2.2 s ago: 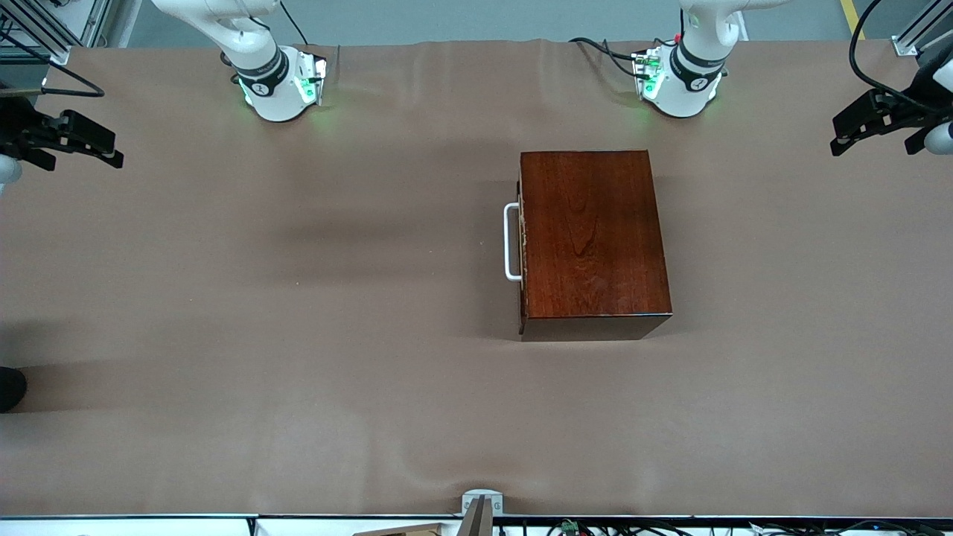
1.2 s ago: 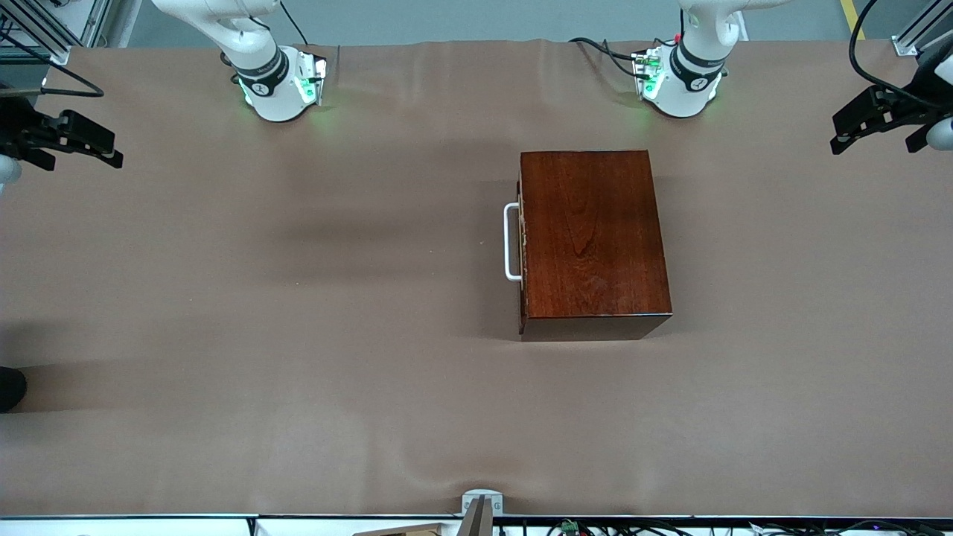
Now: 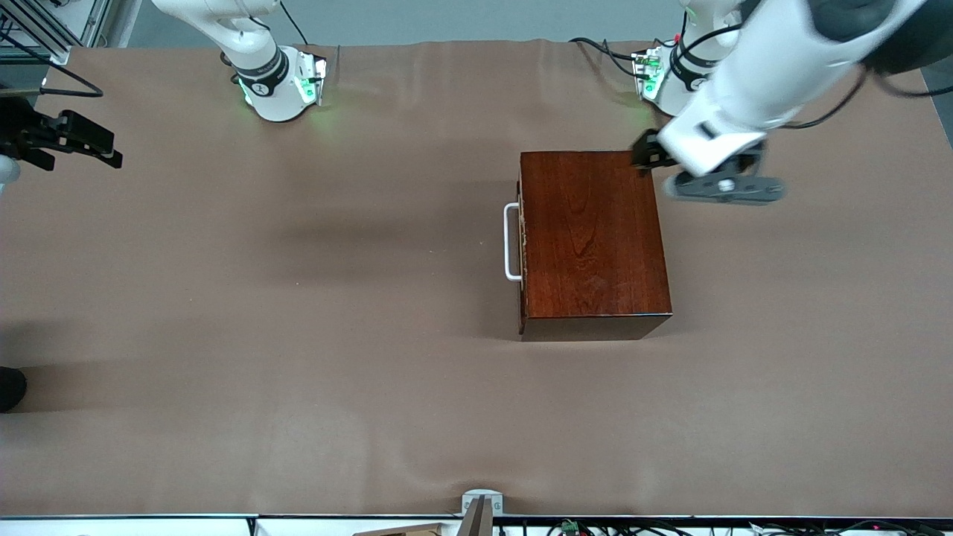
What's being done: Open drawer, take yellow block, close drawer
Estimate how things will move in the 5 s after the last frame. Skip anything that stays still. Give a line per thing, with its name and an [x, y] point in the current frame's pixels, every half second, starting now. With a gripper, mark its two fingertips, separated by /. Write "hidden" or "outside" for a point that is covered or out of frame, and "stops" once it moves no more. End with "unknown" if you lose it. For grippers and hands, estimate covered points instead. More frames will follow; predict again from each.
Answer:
wooden drawer with white handle: [584, 243] [584, 243] [584, 243] [584, 243] [584, 243] [584, 243] [578, 243] [568, 243] [555, 244] [544, 244] [536, 244]
yellow block: hidden hidden hidden hidden hidden hidden hidden hidden [518, 236] [508, 237] [499, 238]
robot's left gripper: [644, 172]/[704, 176] [537, 189]/[592, 187] [478, 207]/[526, 201] [461, 223]/[503, 216] [468, 233]/[507, 226] [471, 241]/[508, 235] [466, 249]/[504, 238] [455, 254]/[493, 239] [441, 256]/[479, 240] [429, 256]/[467, 241] [422, 255]/[461, 240]

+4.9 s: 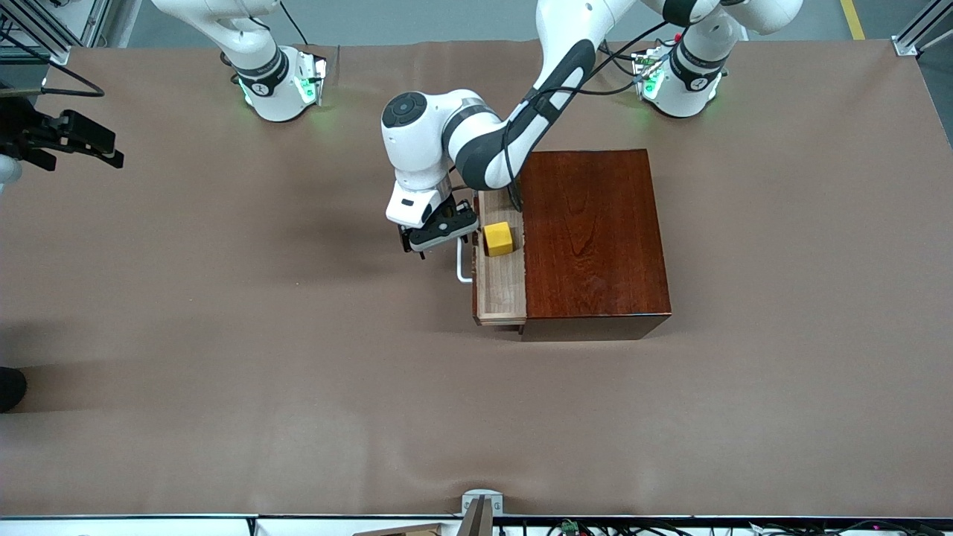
wooden drawer with white handle: [536, 244] [536, 244] [536, 244] [536, 244] [508, 244] stops
yellow block: [499, 238] [499, 238] [499, 238] [499, 238] [471, 238] stops
robot's left gripper: [422, 255]/[461, 240] [422, 255]/[461, 240] [422, 255]/[461, 240] [423, 255]/[462, 240] [382, 236]/[424, 223] [397, 232]/[442, 217] [501, 215]/[555, 195] [630, 201]/[693, 184] [759, 190]/[831, 183] [829, 195]/[899, 194] [810, 193]/[876, 194]
robot's right gripper: [57, 164]/[119, 162] [57, 164]/[119, 162] [54, 176]/[116, 175] [51, 201]/[111, 202] [50, 201]/[109, 202] [62, 196]/[120, 202] [130, 179]/[176, 208] [185, 182]/[221, 223] [226, 184]/[253, 230] [326, 194]/[341, 243] [380, 201]/[390, 250]

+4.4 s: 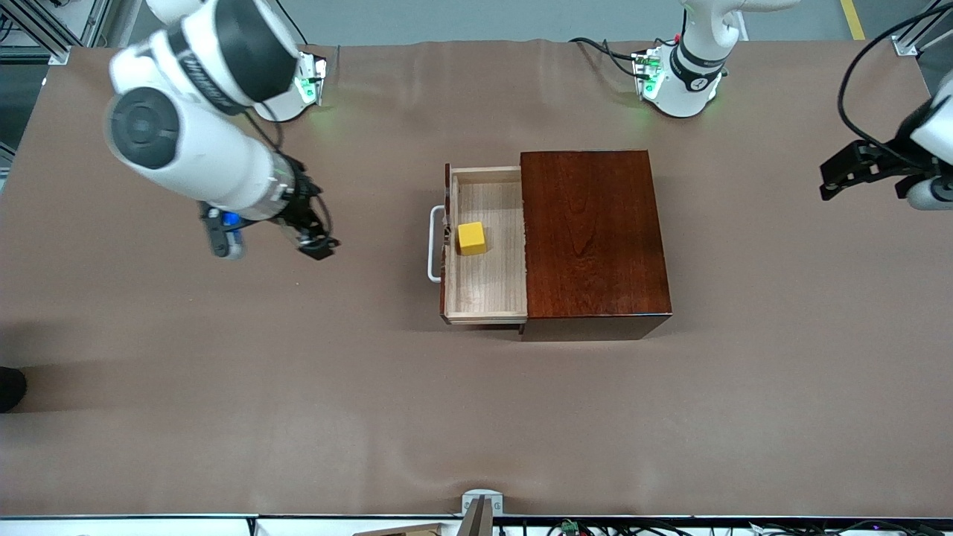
yellow block: [471, 238] [471, 238] [471, 238] [471, 238] [471, 238] [471, 238] [453, 242] [412, 251] [370, 261] [301, 270] [221, 282]
robot's left gripper: [825, 195]/[895, 193] [815, 194]/[882, 194] [779, 175]/[843, 177] [779, 173]/[843, 173] [782, 173]/[846, 173] [799, 172]/[864, 170] [815, 170]/[881, 166] [827, 167]/[892, 160] [741, 166]/[803, 157] [644, 178]/[700, 163] [509, 210]/[555, 187]
robot's right gripper: [316, 194]/[332, 243] [371, 200]/[381, 249] [429, 207]/[433, 254] [463, 209]/[466, 253] [477, 207]/[482, 249] [474, 214]/[479, 246] [470, 225]/[474, 249] [443, 232]/[444, 259] [394, 239]/[401, 266] [291, 255]/[307, 279] [213, 269]/[234, 288]

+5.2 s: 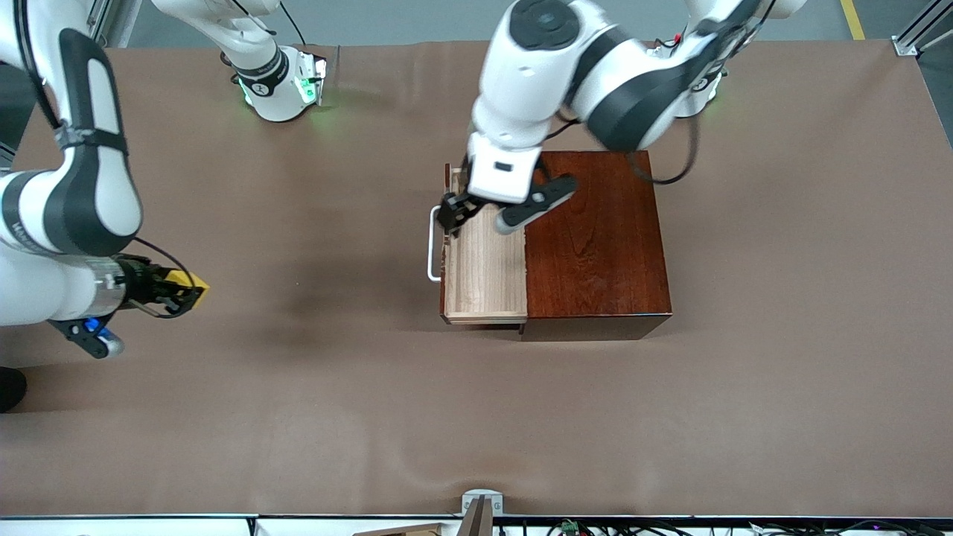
wooden drawer with white handle: [508, 244] [508, 244] [508, 244] [508, 244] [528, 244] [560, 244] [580, 243] stops
yellow block: [188, 287] [159, 293] stops
robot's left gripper: [455, 232]/[497, 207] [390, 236]/[425, 211] [375, 235]/[404, 209] [393, 249]/[416, 221] [414, 258]/[433, 227] [466, 267]/[479, 230] [490, 258]/[500, 219] [474, 249]/[489, 211] [481, 224]/[514, 188] [603, 227]/[648, 189] [763, 217]/[829, 197]
robot's right gripper: [177, 274]/[199, 291] [147, 281]/[167, 292] [143, 284]/[164, 293] [143, 289]/[164, 295] [148, 290]/[173, 296] [120, 285]/[159, 294] [60, 282]/[106, 292] [33, 253]/[89, 261] [11, 234]/[73, 240] outside/[47, 186] [2, 179]/[66, 174]

